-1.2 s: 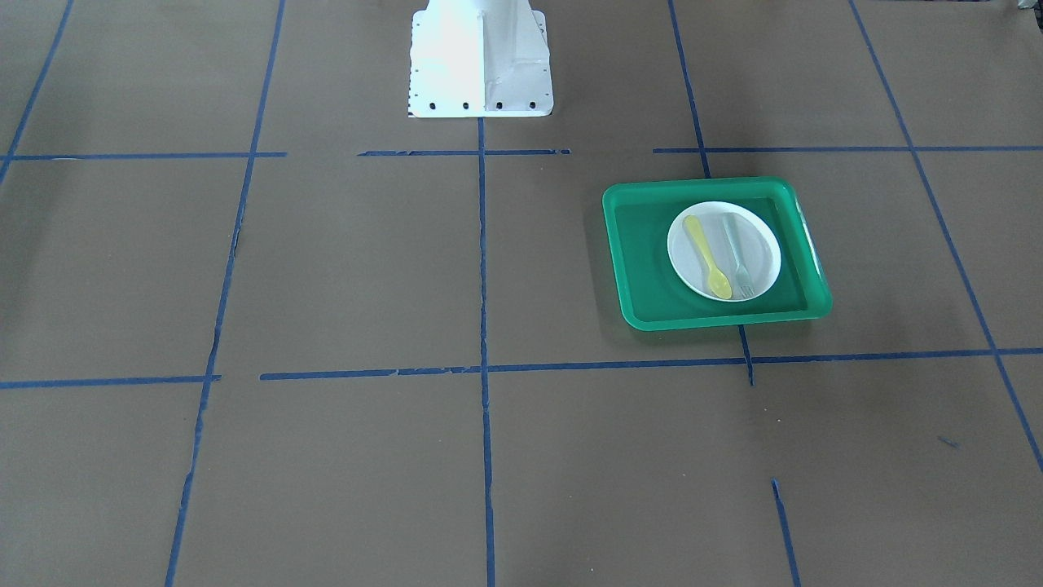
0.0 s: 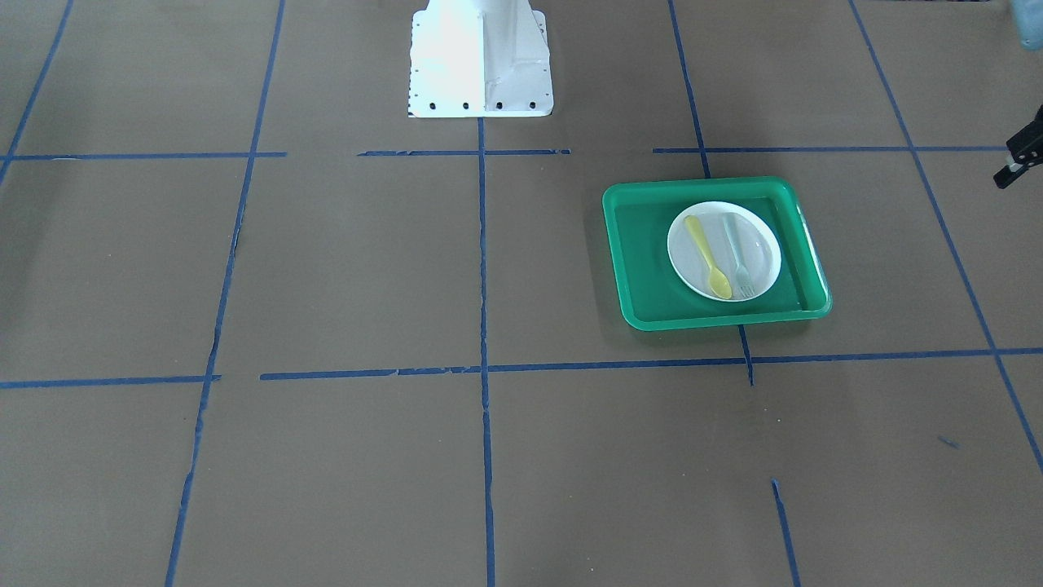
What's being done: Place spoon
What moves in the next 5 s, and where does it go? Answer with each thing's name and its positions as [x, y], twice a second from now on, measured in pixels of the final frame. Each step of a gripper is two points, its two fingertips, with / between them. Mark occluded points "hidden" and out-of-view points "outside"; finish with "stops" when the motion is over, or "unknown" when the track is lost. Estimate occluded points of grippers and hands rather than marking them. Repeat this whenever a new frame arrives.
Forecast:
yellow plastic spoon: [709, 258] [709, 258] [709, 258] [709, 258] [709, 258] [709, 258] [709, 258] [704, 256] [694, 254] [677, 260] [661, 267]
robot's left gripper: outside/[1005, 185] [899, 229]/[842, 226] [762, 247]/[710, 254] [718, 255]/[685, 260] [716, 256]/[685, 261] [716, 258]/[687, 264] [710, 261]/[695, 264] [707, 259]/[698, 261] [684, 258]/[675, 258] [664, 266]/[640, 268] [693, 261]/[640, 264]

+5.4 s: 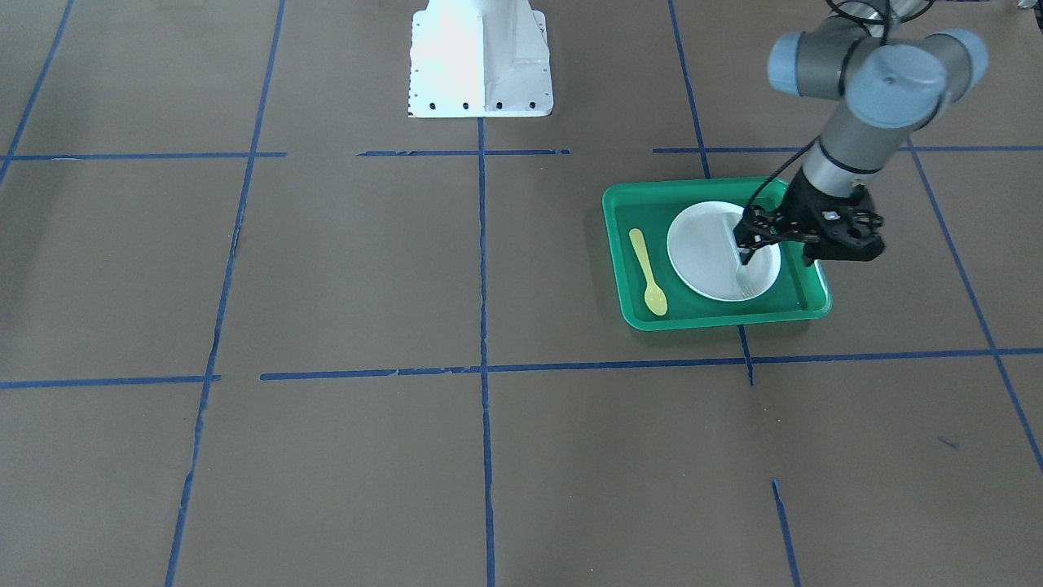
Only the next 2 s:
robot's left gripper: [801, 266]/[743, 264] outside/[984, 223] outside/[1040, 172] outside outside

